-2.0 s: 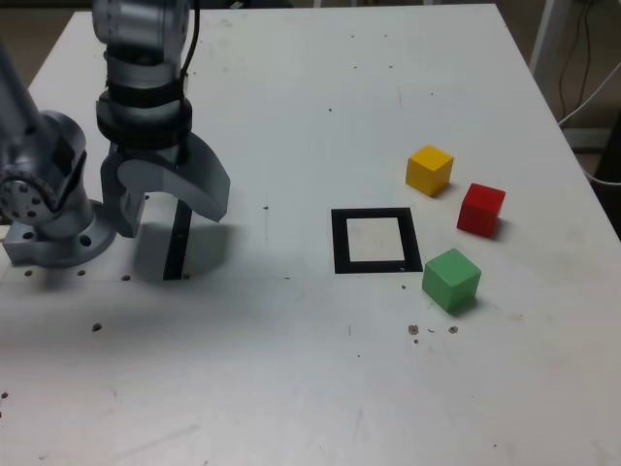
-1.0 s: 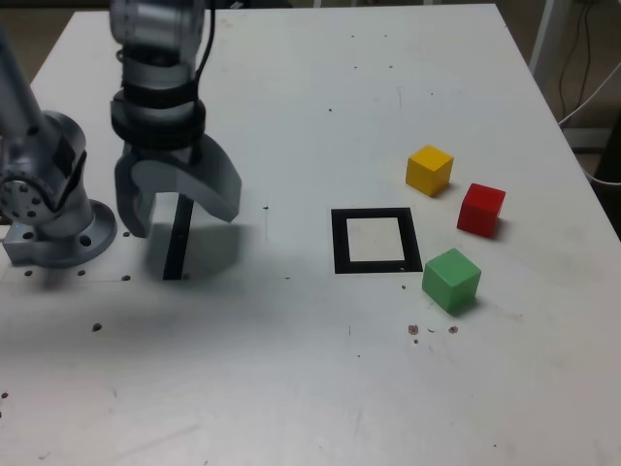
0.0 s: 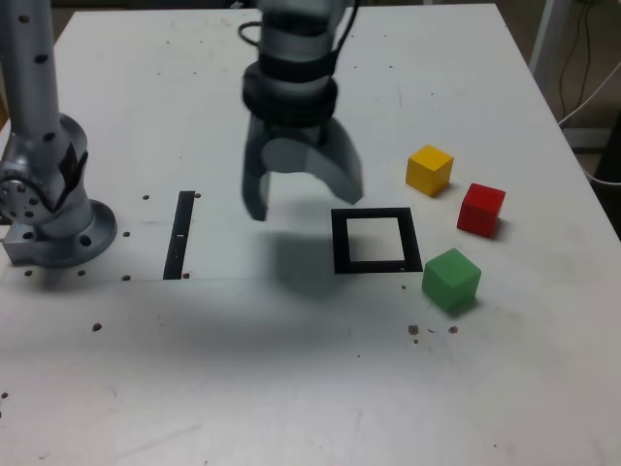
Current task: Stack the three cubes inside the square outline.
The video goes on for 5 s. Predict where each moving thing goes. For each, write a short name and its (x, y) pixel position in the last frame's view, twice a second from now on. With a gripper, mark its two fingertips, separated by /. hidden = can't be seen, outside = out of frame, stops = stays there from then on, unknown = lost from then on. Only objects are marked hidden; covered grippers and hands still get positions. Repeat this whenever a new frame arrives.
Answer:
gripper: (352, 220)/(266, 207) (425, 210)/(338, 195) (500, 209)/(409, 194) (531, 210)/(443, 195) (536, 200)/(450, 185) (532, 209)/(447, 184) (535, 207)/(450, 177) (531, 220)/(449, 188) (532, 236)/(452, 202) (524, 248)/(455, 217) (491, 234)/(458, 219)

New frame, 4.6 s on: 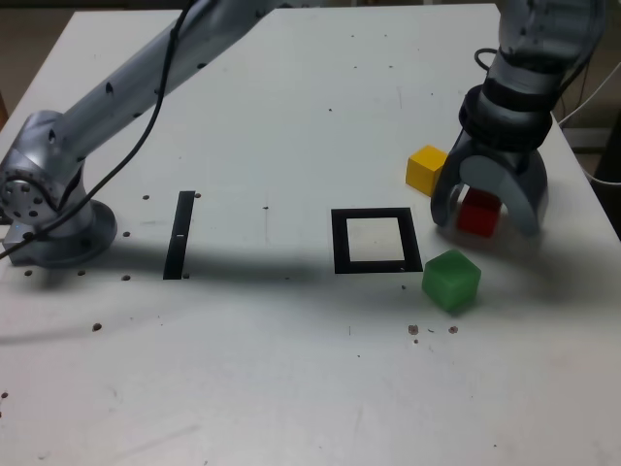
red cube: (481, 210) (478, 210) (475, 211) (444, 195) (398, 170) (377, 195) (376, 215) (375, 228) (375, 233) stops
gripper: (521, 248)/(456, 220) (493, 236)/(461, 221) (493, 237)/(461, 222) (479, 217)/(446, 203) (420, 195)/(385, 185) (398, 219)/(362, 213) (396, 238)/(360, 233) (390, 254)/(355, 248) (431, 264)/(354, 251) (421, 249)/(341, 236) (414, 185)/(334, 174)

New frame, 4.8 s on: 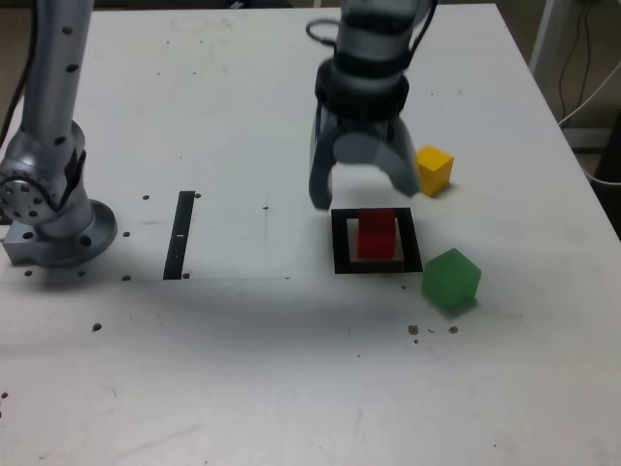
yellow cube: (429, 170) (429, 170) (429, 170) (429, 170) (429, 170) (429, 170) (429, 170) (429, 170) (429, 170) (427, 170) (399, 148)
gripper: (408, 212)/(329, 201) (437, 176)/(358, 162) (477, 159)/(400, 142) (477, 153)/(403, 133) (473, 169)/(405, 136) (473, 177)/(408, 142) (472, 194)/(411, 159) (455, 193)/(413, 169) (448, 189)/(421, 174) (448, 188)/(420, 174) (424, 163)/(394, 150)

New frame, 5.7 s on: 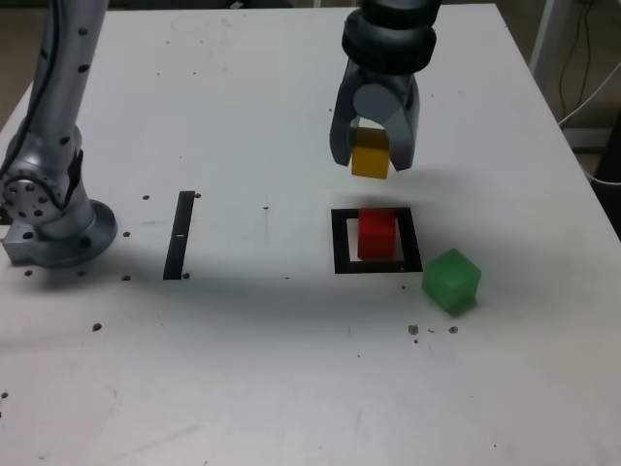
yellow cube: (371, 152) (374, 174) (375, 192) (376, 203) (376, 209) stops
gripper: (393, 169)/(359, 160) (397, 189)/(361, 183) (397, 207)/(360, 200) (400, 218)/(363, 211) (430, 234)/(352, 218) (430, 219)/(346, 203) (423, 171)/(334, 157) (434, 159)/(343, 146) (488, 201)/(390, 181) (529, 249)/(429, 222) (527, 272)/(434, 240)

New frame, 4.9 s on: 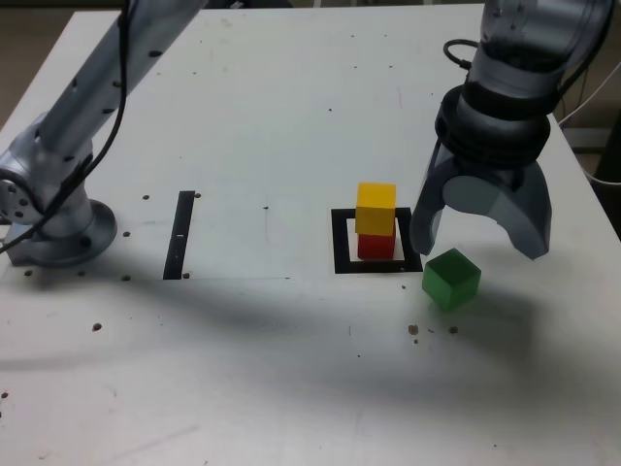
green cube: (451, 280) (451, 280) (451, 280) (451, 280) (452, 280) (453, 281) (451, 282) (446, 270) (444, 216) (411, 175) (384, 166)
gripper: (529, 273)/(435, 241) (514, 281)/(427, 237) (508, 295)/(433, 237) (501, 300)/(430, 241) (495, 319)/(428, 261) (468, 308)/(433, 278) (468, 307)/(438, 283) (465, 305)/(436, 280) (467, 245)/(434, 221) (447, 195)/(410, 176) (410, 189)/(371, 176)

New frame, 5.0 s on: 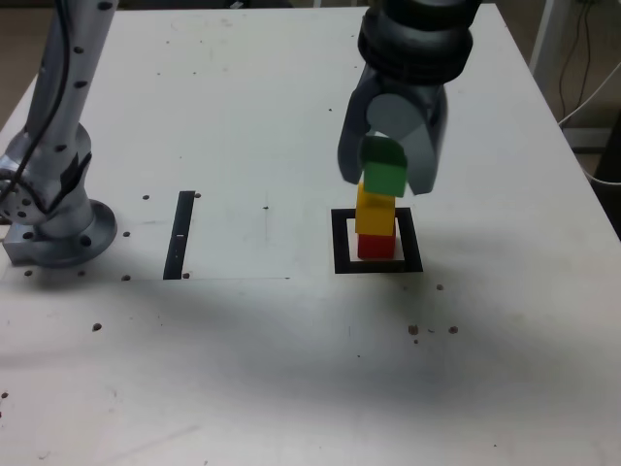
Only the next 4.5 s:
green cube: (384, 166) (370, 171) (374, 167) (377, 175) (380, 178) stops
gripper: (410, 189)/(371, 176) (389, 191)/(351, 181) (393, 188)/(356, 178) (401, 197)/(358, 185) (435, 207)/(352, 183) (439, 157)/(348, 138) (419, 145)/(328, 125) (322, 148)/(234, 126) (263, 173)/(178, 153) (238, 221)/(155, 203)

